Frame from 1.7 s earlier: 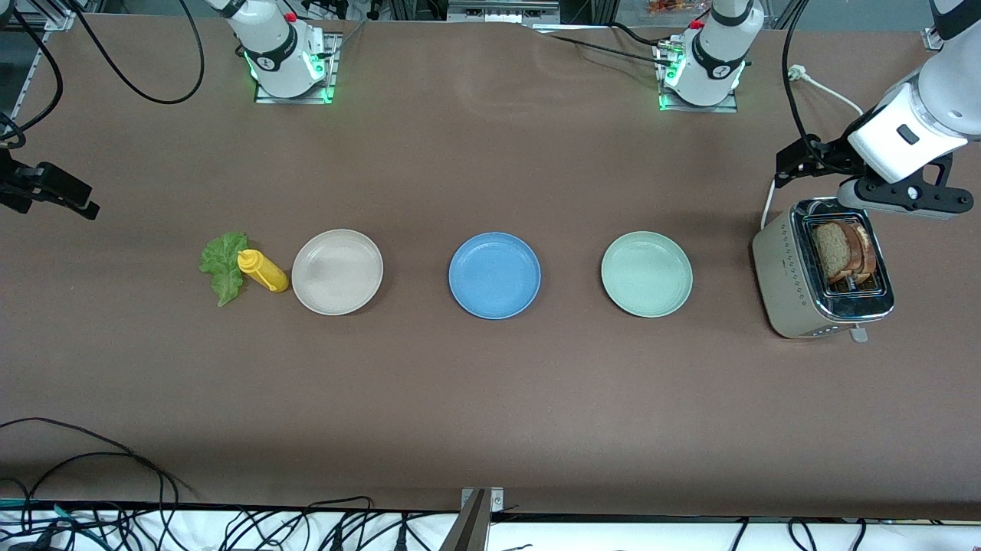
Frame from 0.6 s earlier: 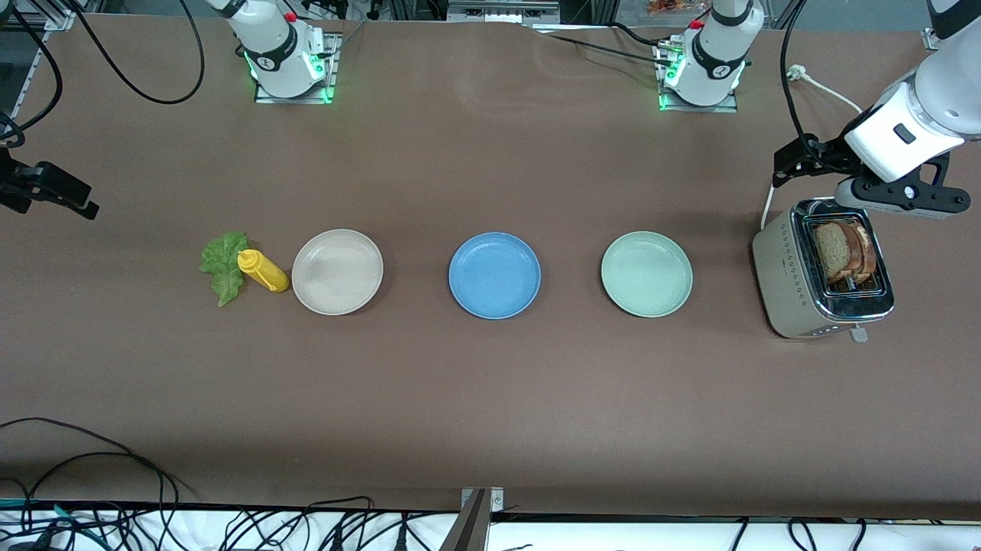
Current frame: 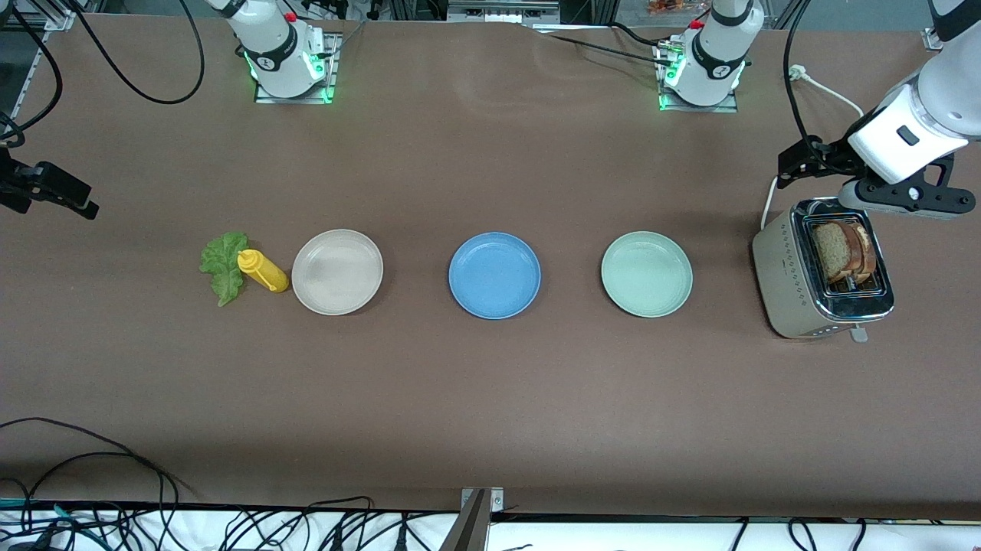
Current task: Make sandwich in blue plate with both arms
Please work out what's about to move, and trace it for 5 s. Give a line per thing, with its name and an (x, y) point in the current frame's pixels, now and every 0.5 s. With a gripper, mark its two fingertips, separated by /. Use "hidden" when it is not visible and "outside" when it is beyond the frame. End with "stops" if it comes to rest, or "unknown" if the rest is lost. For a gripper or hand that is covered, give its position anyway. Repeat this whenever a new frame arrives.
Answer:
robot's left gripper: (781, 182)/(842, 190) (788, 183)/(850, 190) (788, 183)/(850, 190) (788, 183)/(850, 190) (787, 187)/(849, 194) (788, 196)/(848, 203) (796, 219)/(854, 224) (817, 247)/(873, 254) (829, 259)/(884, 267) (834, 267)/(887, 276) (829, 284)/(882, 294)

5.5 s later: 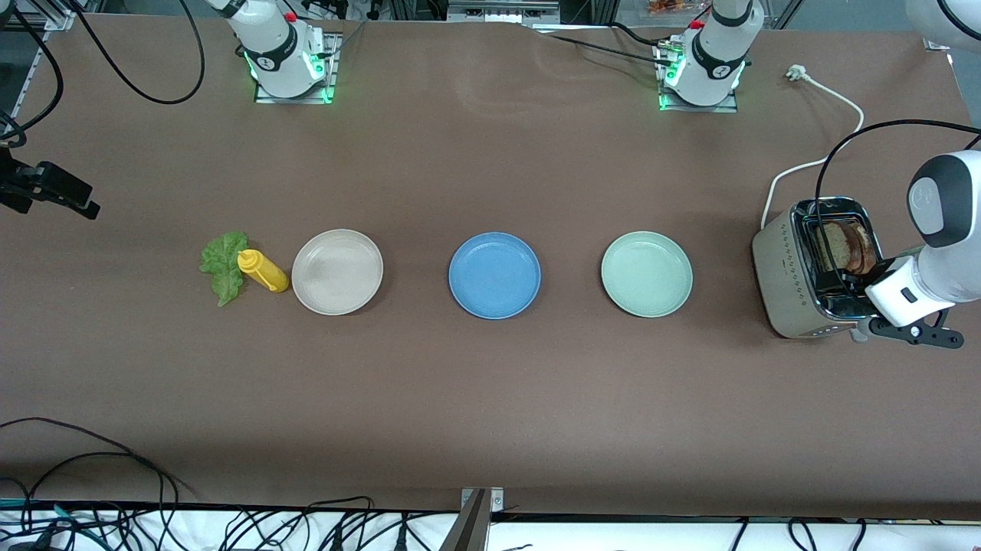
bread slice: (829, 253) (829, 253) (829, 253) (829, 253) (829, 253) (829, 253) (830, 253) (832, 253) (834, 253) (841, 257) (849, 262)
robot's left gripper: (820, 290)/(871, 299) (821, 289)/(870, 298) (817, 284)/(860, 292) (821, 278)/(856, 284) (826, 277)/(857, 282) (823, 271)/(852, 275) (829, 268)/(858, 272) (829, 253)/(856, 256) (835, 245)/(847, 246) (840, 249)/(846, 250) (865, 252)/(871, 252)

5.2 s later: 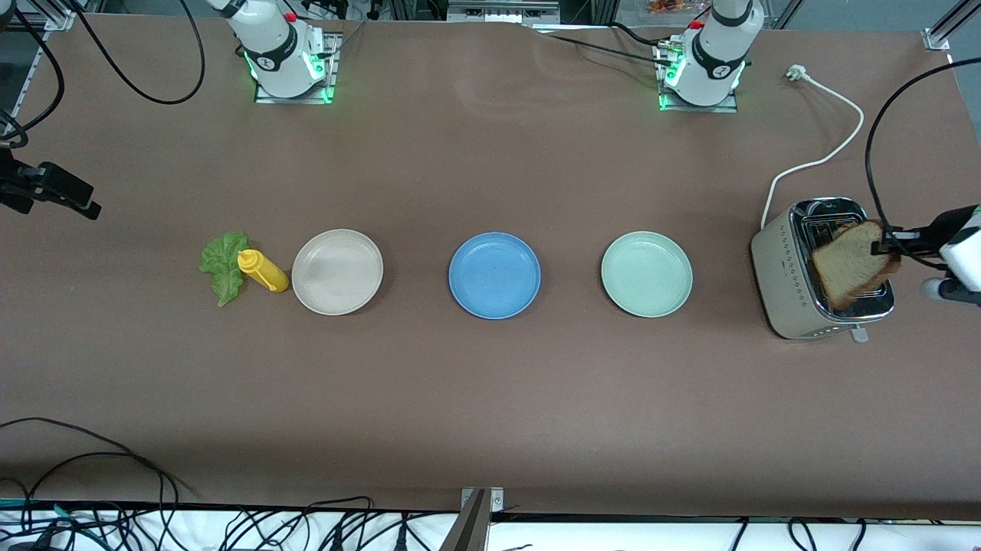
bread slice: (852, 263) (841, 253) (754, 250) (646, 242) (565, 242) (515, 247) (500, 258) (489, 269) stops
robot's left gripper: (876, 248)/(881, 249) (863, 238)/(869, 239) (768, 231)/(773, 234) (651, 226)/(655, 229) (553, 219)/(557, 221) (511, 222)/(516, 224) (498, 228)/(503, 229) (495, 248)/(499, 248) (490, 252)/(495, 253) (481, 251)/(509, 256) (487, 256)/(527, 264)

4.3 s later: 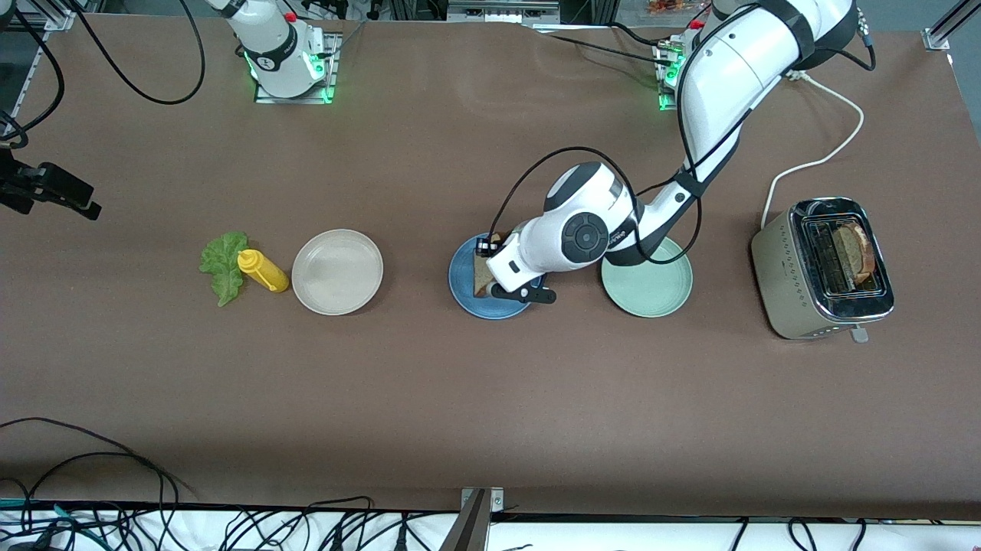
green lettuce leaf: (224, 266) (224, 266) (224, 266) (224, 266) (224, 266) (224, 266) (222, 264) (207, 256) (189, 243) (185, 222) (268, 226)
robot's left gripper: (484, 251)/(502, 254) (481, 254)/(520, 262) (506, 256)/(549, 268) (539, 253)/(586, 264) (606, 241)/(661, 246) (683, 206)/(746, 206) (754, 194)/(817, 199) (780, 183)/(843, 190) (784, 169)/(845, 177) (794, 174)/(855, 182) (800, 180)/(861, 188)
robot's right gripper: (32, 208)/(94, 214) (34, 209)/(97, 215) (52, 217)/(113, 221) (84, 231)/(140, 235) (124, 269)/(173, 269) (168, 271)/(209, 269) (203, 264)/(223, 263) (206, 268)/(208, 268) (169, 240)/(171, 240) (160, 219)/(162, 219) (249, 217)/(251, 217)

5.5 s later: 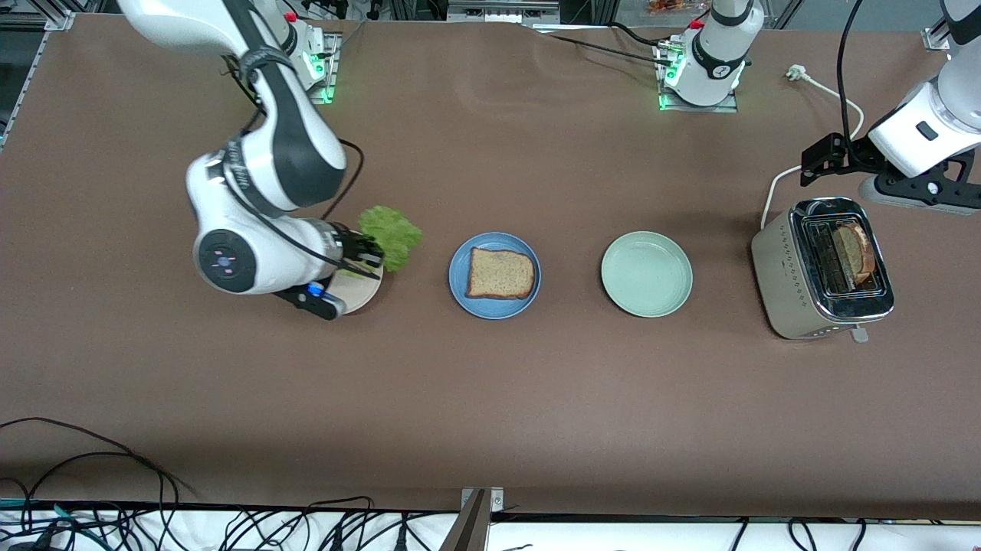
green lettuce leaf: (386, 239) (437, 253) (483, 265) (498, 265) (497, 271) stops
robot's right gripper: (365, 240)/(367, 241) (446, 247)/(448, 248) (469, 263)/(471, 264) (480, 262)/(484, 265) (461, 250)/(488, 272) (396, 249)/(435, 272) (291, 266)/(340, 276) (214, 274)/(267, 272) (170, 282)/(215, 268) (189, 275)/(218, 245) (229, 290)/(239, 250)

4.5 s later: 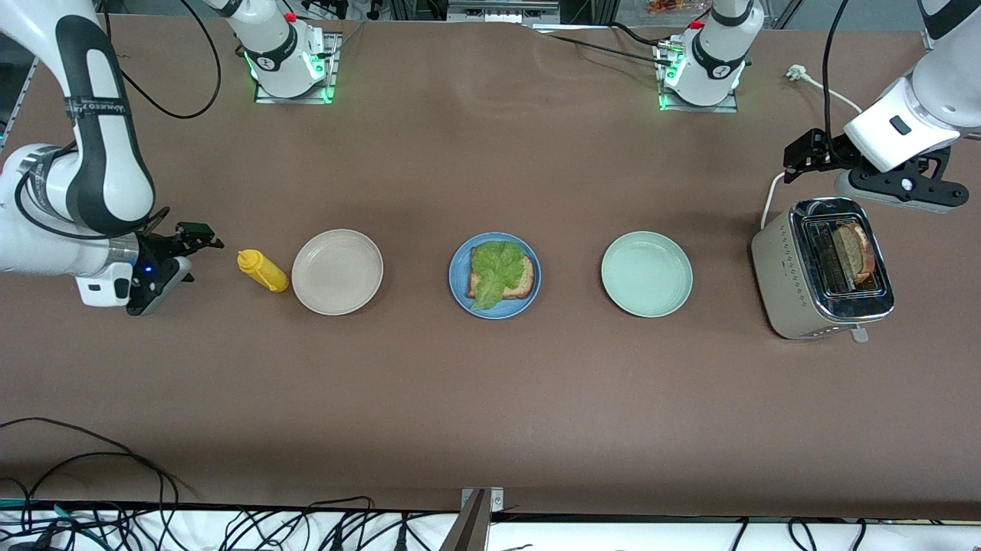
yellow mustard bottle: (262, 271) (262, 271) (261, 271) (254, 274) (247, 277) (238, 281) (262, 284) (315, 277) (350, 256) (392, 246) (411, 248)
robot's left gripper: (788, 177)/(849, 189) (819, 191)/(879, 200) (841, 219)/(899, 227) (842, 223)/(899, 231) (840, 223)/(897, 231) (832, 223)/(889, 232) (830, 222)/(887, 231) (828, 216)/(885, 227) stops
robot's right gripper: (190, 276)/(218, 245) (231, 291)/(240, 250) (258, 296)/(263, 255) (271, 286)/(273, 259) (266, 282)/(267, 275) (242, 280)/(242, 273) (262, 281)/(263, 275) (304, 278)/(306, 271) (358, 259)/(359, 253) (406, 249)/(406, 244) (413, 256)/(413, 251)

